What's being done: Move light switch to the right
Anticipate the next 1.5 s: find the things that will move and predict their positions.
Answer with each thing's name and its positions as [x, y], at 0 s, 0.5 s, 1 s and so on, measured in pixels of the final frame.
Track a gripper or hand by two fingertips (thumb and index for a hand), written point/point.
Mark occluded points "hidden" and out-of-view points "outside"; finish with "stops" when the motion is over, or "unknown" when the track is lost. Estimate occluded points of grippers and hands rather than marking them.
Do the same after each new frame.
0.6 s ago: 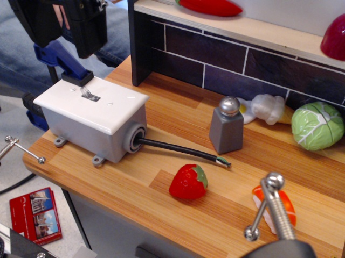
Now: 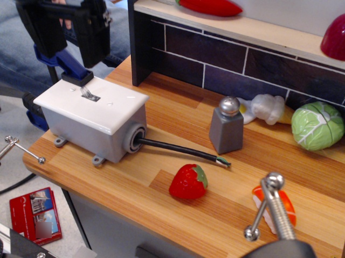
black robot gripper: [49, 55]/[91, 66] [51, 71]/[90, 81] [58, 82]/[94, 91] [67, 89]/[102, 98]
human hand: [69, 28]/[61, 26] [69, 27]/[60, 27] outside [58, 25]/[51, 30]

